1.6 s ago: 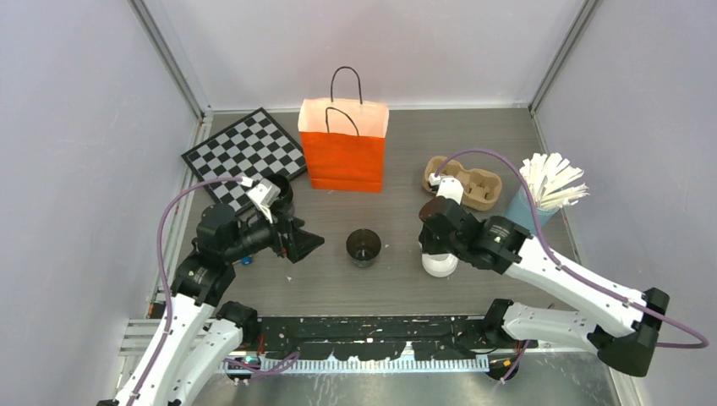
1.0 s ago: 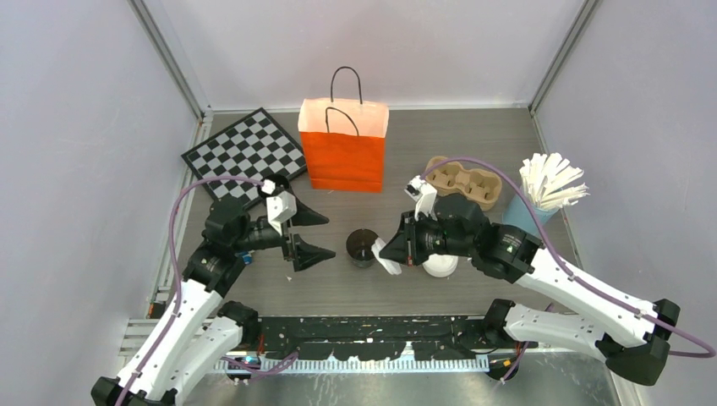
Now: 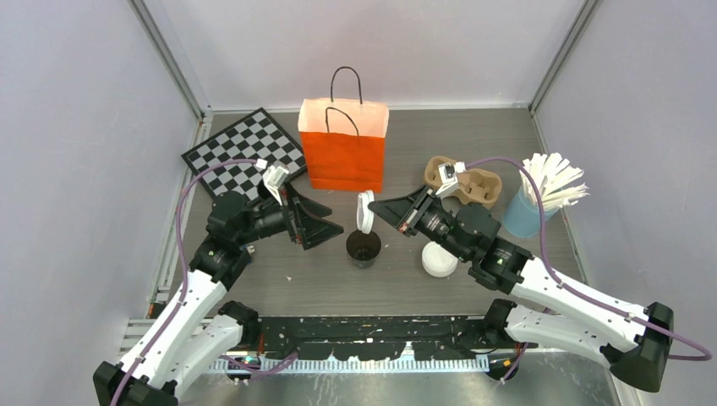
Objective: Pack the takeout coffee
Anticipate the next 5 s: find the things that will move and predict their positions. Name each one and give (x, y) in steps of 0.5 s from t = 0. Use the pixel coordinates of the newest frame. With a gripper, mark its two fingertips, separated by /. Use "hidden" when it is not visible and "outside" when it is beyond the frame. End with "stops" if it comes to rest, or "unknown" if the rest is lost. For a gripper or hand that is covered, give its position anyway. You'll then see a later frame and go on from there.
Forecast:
white cup lid: (365, 212) (359, 214) (353, 216) (349, 219) (346, 222) (342, 225) (342, 229) (356, 241) (356, 246) stops
robot's left gripper: (331, 211)/(342, 227) (338, 205)/(349, 221) (344, 207)/(354, 226) (340, 208)/(352, 230) (340, 210)/(352, 232) (336, 214)/(349, 232) (336, 218)/(351, 233) (351, 230)/(371, 245) (351, 230)/(373, 248) (354, 231)/(376, 251) (354, 230)/(378, 252)
robot's right gripper: (370, 204)/(370, 205) (365, 203)/(365, 203) (355, 209)/(356, 209) (352, 213)/(353, 213) (349, 216)/(350, 216) (349, 215)/(350, 216) (381, 215)/(391, 220) (429, 223)/(443, 229) (436, 227)/(453, 233) stops

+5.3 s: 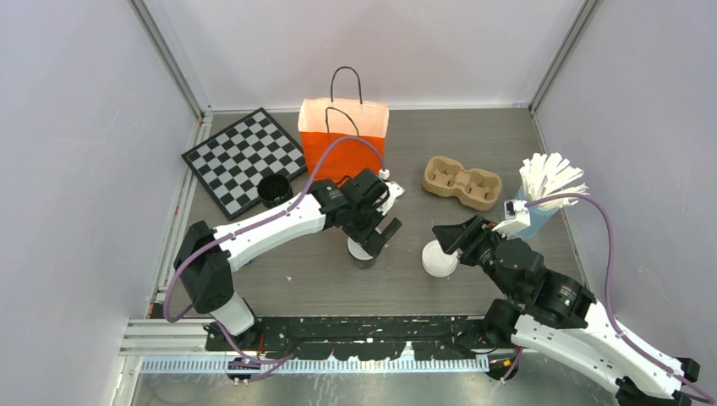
robot's right gripper: (434, 228)/(451, 233) (433, 228)/(451, 233) (423, 231)/(441, 236) (423, 231)/(441, 235) (425, 231)/(443, 235) (427, 230)/(445, 234) (429, 231)/(447, 236) (430, 231)/(448, 235) (419, 235)/(437, 238) (392, 241)/(405, 245) (381, 234)/(391, 242)

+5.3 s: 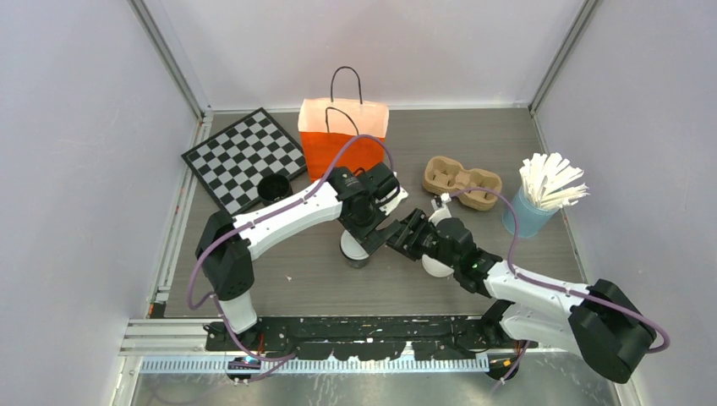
robot's left gripper: (349, 227)/(372, 252) (348, 228)/(371, 253) (346, 217)/(372, 241) (307, 209)/(339, 217) (309, 228)/(337, 233) (323, 234)/(347, 238) (329, 239)/(350, 242) (336, 244)/(351, 244) (342, 243)/(350, 244) (348, 243)/(354, 243) (356, 243)/(362, 243)
robot's right gripper: (377, 233)/(386, 242) (371, 238)/(379, 246) (371, 238)/(380, 246) (373, 239)/(386, 246) (383, 228)/(399, 232) (375, 230)/(388, 232) (371, 233)/(381, 234) (371, 234)/(379, 235) (369, 234)/(377, 235) (369, 234)/(379, 235) (368, 234)/(384, 235)

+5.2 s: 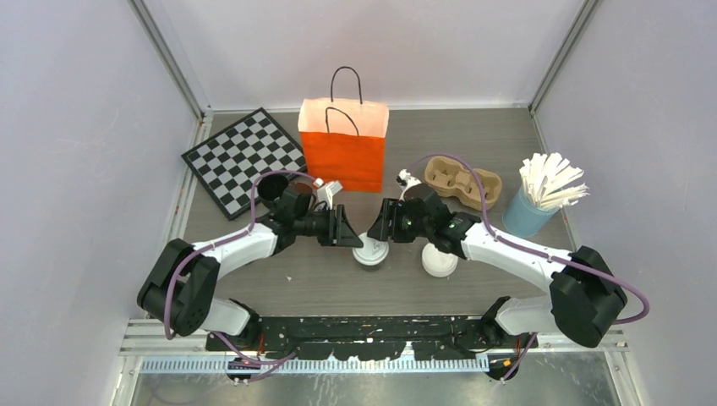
robot's left gripper: (356, 244)/(362, 244) (349, 243)/(362, 243) (344, 255)/(357, 253) (348, 252)/(359, 250) (352, 252)/(357, 251) (353, 252)/(360, 251) (337, 253)/(351, 254) (337, 256)/(351, 257) (335, 247)/(351, 247) (348, 251)/(357, 250) (342, 237)/(358, 238)
robot's right gripper: (369, 235)/(383, 235) (372, 240)/(382, 240) (374, 241)/(383, 241) (375, 242)/(384, 242) (376, 243)/(384, 243) (377, 243)/(385, 243) (375, 244)/(390, 245) (381, 242)/(390, 243) (381, 246)/(388, 246) (381, 245)/(387, 245) (382, 243)/(400, 244)

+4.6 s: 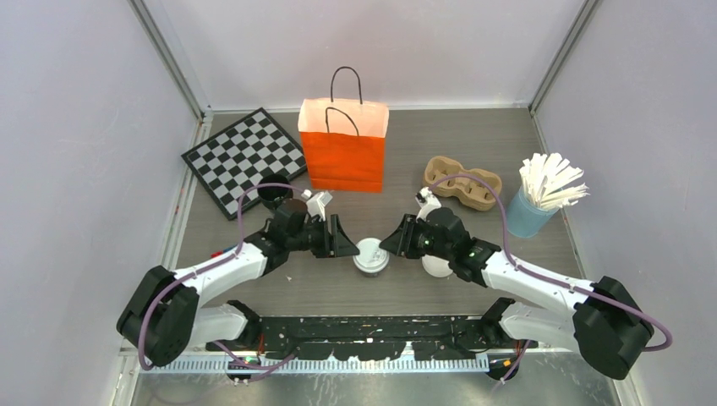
white cup lid: (371, 255) (371, 255) (371, 256) (369, 258) (369, 261) (370, 266) (375, 276) (379, 282) hidden hidden hidden
dark coffee cup: (371, 258) (371, 258) (371, 258) (372, 259) (378, 261) (384, 265) hidden hidden hidden hidden hidden
robot's left gripper: (348, 251)/(357, 250) (339, 224)/(358, 226) (290, 221)/(319, 232) (274, 234)/(305, 246) stops
robot's right gripper: (382, 245)/(388, 246) (380, 240)/(403, 240) (358, 249)/(385, 236) (358, 258)/(384, 241) (364, 255)/(380, 245) (369, 250)/(385, 243) (359, 262)/(376, 254) (369, 263)/(380, 257) (367, 270)/(384, 260) (378, 270)/(386, 265) (375, 257)/(382, 254)

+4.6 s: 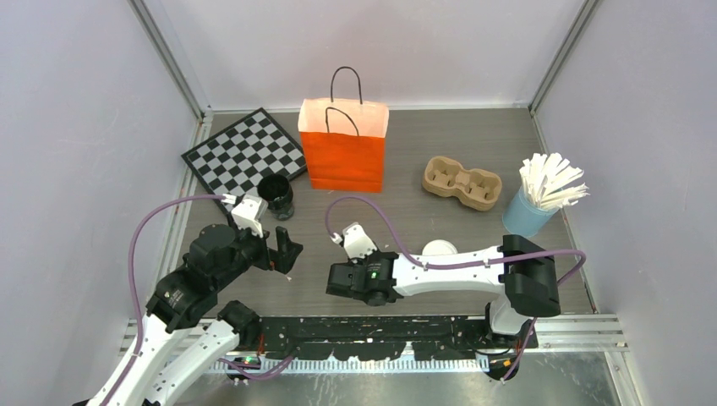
robot's left gripper: (270, 233)/(302, 244) (270, 233)/(302, 244) (270, 233)/(302, 244) (270, 233)/(302, 244) (270, 233)/(302, 243) (262, 217)/(296, 218) (245, 189)/(256, 183) (255, 188)/(262, 184) (256, 188)/(261, 186) stops
robot's right gripper: (378, 269)/(385, 265) (383, 241)/(390, 239) (410, 194)/(416, 196) (409, 191)/(413, 194) (410, 191)/(421, 200) (411, 198)/(426, 204) (409, 210)/(426, 212) stops

